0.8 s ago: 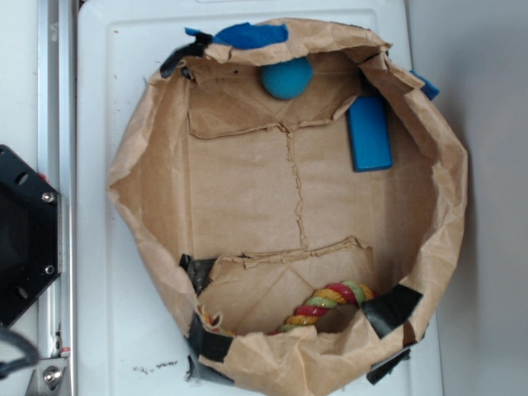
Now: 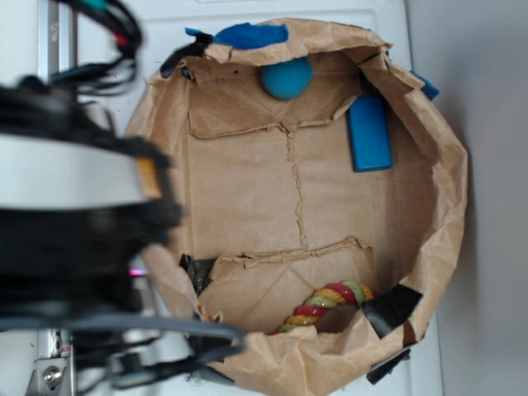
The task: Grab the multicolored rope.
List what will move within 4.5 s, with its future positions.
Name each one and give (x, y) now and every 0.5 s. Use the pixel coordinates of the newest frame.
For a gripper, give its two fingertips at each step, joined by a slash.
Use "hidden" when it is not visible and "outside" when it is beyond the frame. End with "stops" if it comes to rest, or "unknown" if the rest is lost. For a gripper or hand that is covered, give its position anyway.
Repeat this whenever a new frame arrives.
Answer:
robot's right gripper: (108, 195)/(121, 320) (280, 228)/(284, 336) (284, 226)/(288, 334) (319, 189)/(326, 273) (331, 224)/(336, 302) (334, 257)/(340, 337) (337, 269)/(342, 350) (334, 283)/(338, 364) (330, 302)/(328, 376) (335, 309)/(336, 352)

